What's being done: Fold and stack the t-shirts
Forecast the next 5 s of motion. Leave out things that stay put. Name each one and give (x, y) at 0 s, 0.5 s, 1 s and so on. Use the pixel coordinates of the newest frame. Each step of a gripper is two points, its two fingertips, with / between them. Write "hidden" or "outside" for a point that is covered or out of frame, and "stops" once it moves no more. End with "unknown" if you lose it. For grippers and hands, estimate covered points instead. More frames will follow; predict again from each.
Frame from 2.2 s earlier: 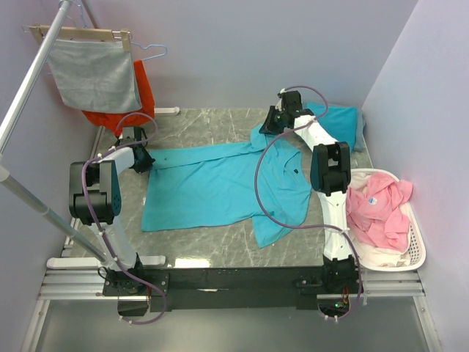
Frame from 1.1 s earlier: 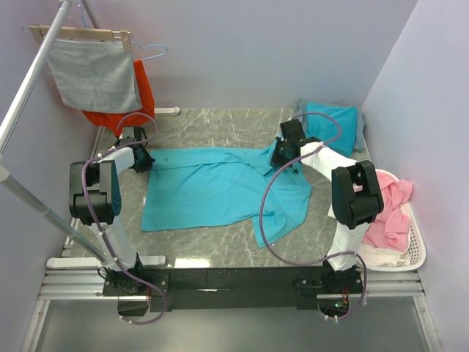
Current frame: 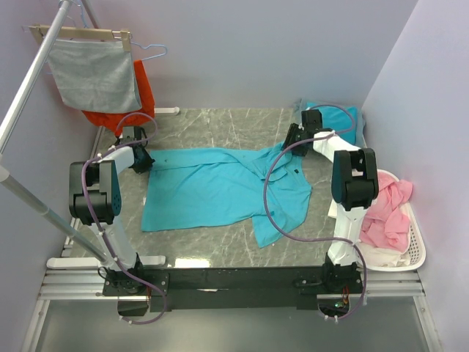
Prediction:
robot's left gripper: (149, 169)/(149, 169) (146, 168)/(146, 168) (140, 167)/(140, 167) (131, 171)/(149, 159) (164, 166)/(183, 155) (175, 172)/(193, 162) (180, 173)/(199, 164) stops
robot's right gripper: (282, 149)/(291, 153) (290, 147)/(290, 147) (301, 138)/(301, 138) (300, 128)/(313, 134) (277, 164)/(286, 167) (276, 168)/(284, 172) (282, 170)/(282, 170) (273, 169)/(280, 171) (253, 168)/(260, 170) (253, 169)/(259, 172) (253, 173)/(260, 175)

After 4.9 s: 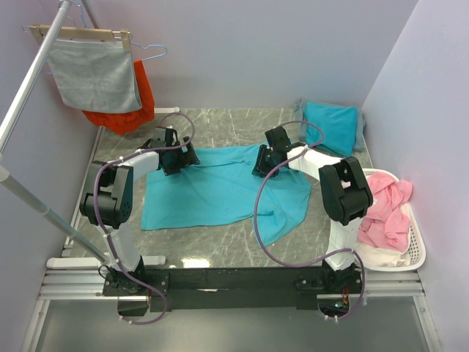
turquoise t-shirt: (229, 188) (229, 188) (229, 188) (229, 188) (229, 188) (229, 188) (229, 190) (229, 191) (230, 187) (230, 181) (229, 176)
robot's left gripper: (180, 171)/(199, 163) (180, 171)/(199, 163) (180, 171)/(199, 163) (175, 171)/(195, 163) (167, 167)/(187, 158) (167, 169)/(186, 159) (166, 169)/(185, 159) (164, 170)/(184, 160) (169, 164)/(187, 154) (173, 157)/(191, 147) (171, 148)/(188, 138)
robot's right gripper: (253, 173)/(260, 175) (256, 170)/(256, 170) (251, 170)/(251, 170) (254, 164)/(266, 169) (279, 143)/(288, 147) (281, 158)/(287, 161) (286, 164)/(286, 164) (288, 164)/(303, 169) (273, 148)/(286, 153) (267, 152)/(280, 157) (262, 134)/(276, 139)

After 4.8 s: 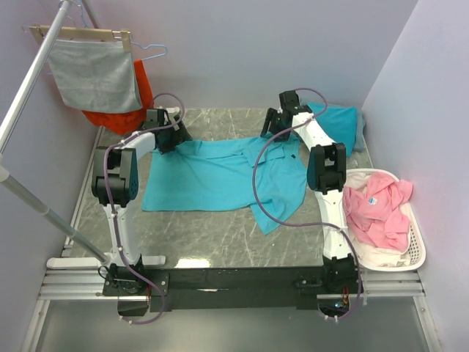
robot's left gripper: (174, 150)/(191, 140) (158, 160)/(177, 149) (165, 171)/(186, 160) (151, 212)/(170, 196) (148, 221)/(165, 205) (154, 215)/(154, 215) (152, 214)/(157, 209) (149, 220)/(158, 212) (147, 220)/(151, 215) (149, 214)/(149, 214) (150, 213)/(150, 213)
robot's right gripper: (261, 136)/(274, 141) (280, 131)/(294, 136) (278, 171)/(292, 175) (271, 224)/(284, 228) (259, 221)/(272, 225) (269, 220)/(269, 220) (286, 230)/(296, 233) (283, 222)/(300, 227) (278, 223)/(296, 227) (275, 227)/(291, 230) (259, 223)/(274, 223)

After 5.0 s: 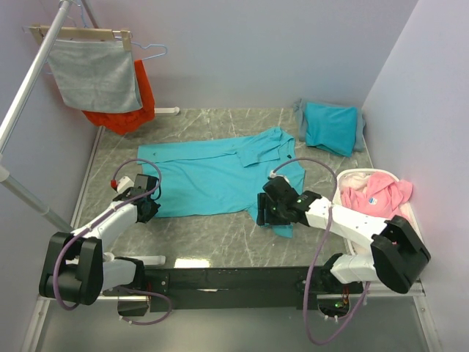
turquoise t-shirt: (229, 179) (229, 179) (229, 180) (229, 184) (229, 184) (229, 184) (228, 182) (226, 177) (223, 174) (223, 171) (223, 169)
robot's left gripper: (151, 213)/(151, 213) (151, 213)/(151, 213) (151, 213)/(151, 213) (151, 213)/(151, 213) (152, 214)/(152, 214) (152, 214)/(152, 214) (150, 204)/(150, 204) (143, 200)/(143, 200) (140, 184)/(140, 184) (147, 174)/(147, 174) (138, 177)/(157, 164)
robot's right gripper: (257, 222)/(272, 222) (249, 224)/(262, 222) (253, 223)/(253, 223) (253, 236)/(267, 233) (273, 244)/(288, 246) (274, 245)/(275, 246) (287, 227)/(287, 227) (292, 209)/(292, 209) (291, 195)/(291, 195) (288, 172)/(288, 172) (286, 160)/(297, 163)

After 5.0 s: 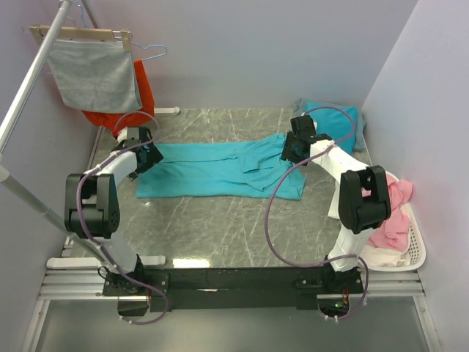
robot's left gripper: (137, 175)/(156, 161) (157, 168)/(177, 156) (162, 172)/(182, 160) (164, 175)/(184, 164) (164, 176)/(184, 165) (166, 175)/(185, 164) (166, 175)/(185, 164) (167, 176)/(186, 165) (166, 175)/(186, 164) (165, 152)/(185, 142) (170, 162)/(189, 152)
robot's right gripper: (284, 159)/(295, 162) (258, 185)/(267, 189) (257, 185)/(259, 186) (253, 164)/(253, 164) (256, 155)/(271, 158) (255, 176)/(269, 179) (249, 176)/(262, 180) (250, 166)/(263, 170) (256, 152)/(271, 155) (267, 148)/(282, 152) (262, 157)/(276, 161)

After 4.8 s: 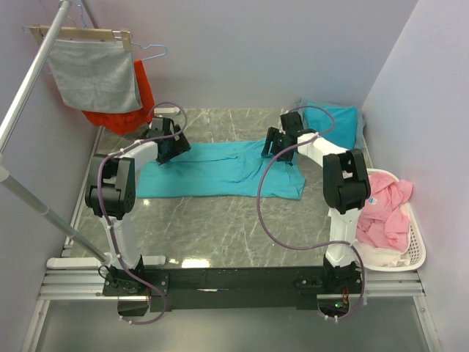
turquoise t-shirt: (223, 169) (230, 170) (234, 182) (235, 191) (235, 191) (235, 191) (232, 188) (229, 185) (232, 186) stops
robot's left gripper: (169, 159)/(188, 149) (176, 172)/(195, 163) (209, 213)/(229, 209) (222, 169)/(245, 167) (252, 149)/(268, 148) (257, 157)/(270, 157) (245, 142)/(256, 139) (222, 128)/(234, 124) (223, 119)/(236, 116) (217, 99)/(236, 97) (211, 133)/(227, 128)
robot's right gripper: (262, 155)/(277, 159) (260, 151)/(274, 155) (245, 139)/(257, 143) (264, 109)/(281, 114) (271, 169)/(289, 175) (232, 198)/(249, 198) (212, 220)/(227, 217) (222, 233)/(239, 229) (244, 236)/(264, 231) (246, 143)/(268, 144) (252, 134)/(271, 136)

